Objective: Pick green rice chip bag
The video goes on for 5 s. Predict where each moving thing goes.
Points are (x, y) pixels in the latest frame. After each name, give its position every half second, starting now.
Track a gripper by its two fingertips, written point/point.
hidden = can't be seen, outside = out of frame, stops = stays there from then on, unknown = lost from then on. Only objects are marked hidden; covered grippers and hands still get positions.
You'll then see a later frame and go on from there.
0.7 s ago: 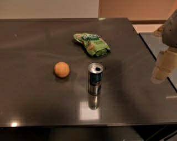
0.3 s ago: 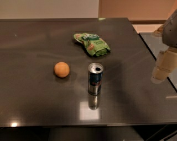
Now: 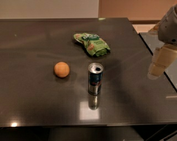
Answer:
green rice chip bag: (93, 44) (93, 44) (93, 44) (93, 44) (93, 44) (93, 44) (93, 44) (93, 44) (93, 43) (93, 42) (95, 40)
robot gripper with tan fingers: (152, 77)/(149, 33) (141, 70)/(140, 31) (129, 63)/(131, 30) (116, 57)/(121, 29) (103, 51)/(110, 28) (98, 52)/(105, 30) (96, 56)/(103, 34) (96, 55)/(101, 38) (96, 53)/(100, 41) (97, 50)/(100, 42) (99, 47)/(102, 39)

